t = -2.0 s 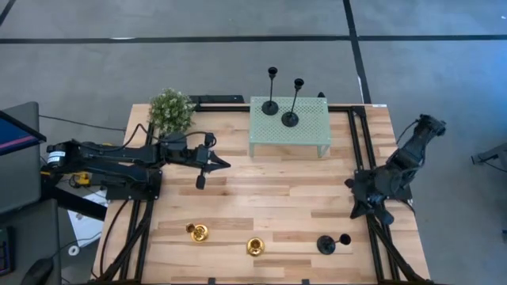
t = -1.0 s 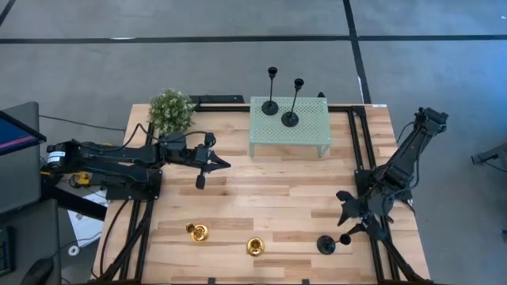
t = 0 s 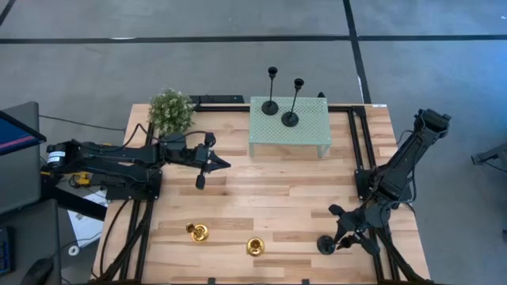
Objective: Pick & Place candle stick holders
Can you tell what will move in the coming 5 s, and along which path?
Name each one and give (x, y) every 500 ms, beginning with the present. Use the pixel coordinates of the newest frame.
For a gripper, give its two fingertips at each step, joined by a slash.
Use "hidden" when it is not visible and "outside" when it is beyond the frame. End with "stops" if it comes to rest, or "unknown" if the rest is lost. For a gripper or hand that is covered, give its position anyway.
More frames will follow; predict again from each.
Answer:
black candlestick holder: (334, 244) (330, 242) (314, 200) (313, 156) (314, 124) (312, 101) (312, 90) stops
robot's right gripper: (337, 249)/(334, 245) (329, 237)/(329, 237) (314, 194)/(314, 194) (314, 145)/(314, 145) (313, 114)/(313, 114) (311, 92)/(311, 92) (311, 81)/(311, 81) (311, 84)/(311, 84) (310, 84)/(311, 83) (310, 85)/(313, 81) (326, 92)/(330, 86)

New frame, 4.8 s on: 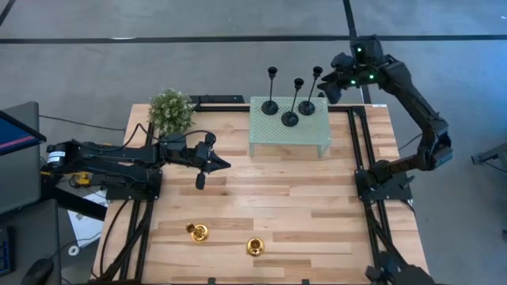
robot's right gripper: (317, 87)/(321, 80) (343, 101)/(346, 97) (338, 111)/(340, 108) (325, 114)/(327, 112) (327, 113)/(328, 112) (304, 117)/(305, 116) (310, 109)/(310, 109) (309, 105)/(318, 100) (311, 92)/(321, 89) (311, 89)/(315, 87) (312, 89)/(312, 89)

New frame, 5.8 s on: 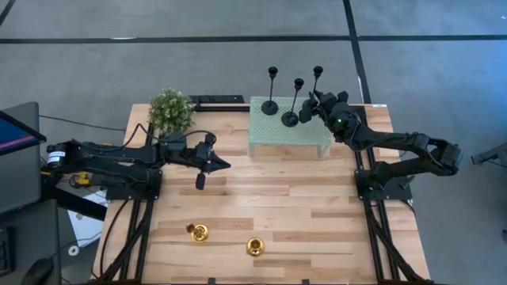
robot's left gripper: (230, 165)/(230, 166) (230, 165)/(230, 166) (230, 165)/(230, 166) (230, 165)/(230, 166) (230, 165)/(230, 166) (230, 166)/(230, 166) (227, 205)/(227, 205) (236, 212)/(236, 212) (203, 203)/(203, 203) (190, 211)/(190, 212) (182, 223)/(182, 223)
robot's right gripper: (308, 92)/(312, 91) (309, 94)/(318, 90) (310, 121)/(319, 113) (311, 168)/(311, 160) (298, 190)/(297, 183) (283, 209)/(282, 202) (283, 220)/(281, 213) (282, 216)/(280, 209) (282, 217)/(280, 210) (282, 216)/(280, 209) (280, 210)/(278, 203)

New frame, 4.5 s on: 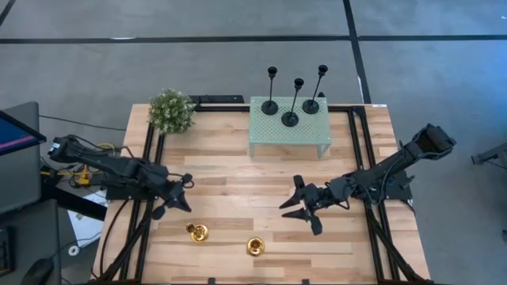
gold candlestick holder: (197, 232) (197, 232) (197, 232) (197, 232) (197, 232) (197, 232) (197, 232) (197, 232) (197, 232) (203, 228) (212, 220)
robot's left gripper: (190, 211)/(190, 212) (182, 223)/(182, 223) (190, 220)/(190, 220) (193, 220)/(193, 220) (194, 219)/(192, 221) (196, 222)/(187, 227) (198, 231)/(189, 236) (201, 233)/(194, 238) (201, 236)/(196, 239) (199, 237)/(199, 237) (216, 223)/(215, 224)
robot's right gripper: (282, 216)/(280, 209) (280, 210)/(278, 203) (279, 207)/(278, 200) (279, 206)/(278, 199) (278, 200)/(277, 193) (275, 192)/(275, 185) stops

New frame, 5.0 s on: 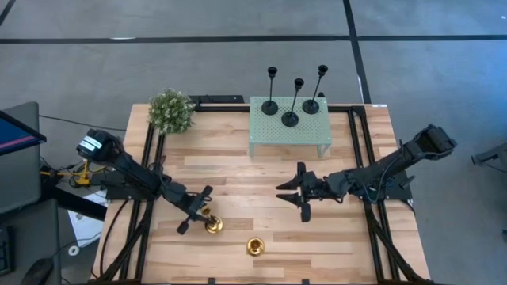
gold candlestick holder: (212, 220) (229, 197) (250, 159) (260, 131) (261, 119) (260, 119) stops
robot's left gripper: (216, 223)/(215, 224) (235, 205)/(235, 205) (252, 153)/(252, 154) (269, 129)/(270, 130) (265, 120)/(265, 121) (263, 122)/(263, 122) (262, 122)/(263, 122) (260, 122)/(261, 122) (260, 120)/(262, 123) (260, 117)/(263, 124) (257, 110)/(262, 122)
robot's right gripper: (276, 195)/(276, 189) (289, 192)/(289, 189) (306, 187)/(306, 186) (309, 193)/(309, 193) stops

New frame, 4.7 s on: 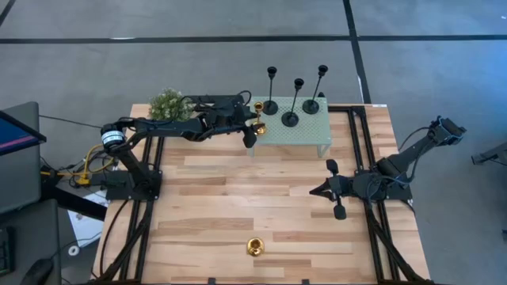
robot's left gripper: (260, 116)/(263, 125) (252, 112)/(257, 124) (243, 140)/(243, 146) (235, 196)/(235, 196) (219, 213)/(219, 213) stops
robot's right gripper: (310, 193)/(310, 193) (310, 193)/(310, 193) (310, 193)/(310, 193) (306, 194)/(306, 194) (294, 205)/(294, 205) (289, 213)/(289, 213) (286, 216)/(286, 216) (280, 219)/(280, 219) (278, 220)/(278, 220) (276, 219)/(276, 215) (276, 224)/(275, 210)

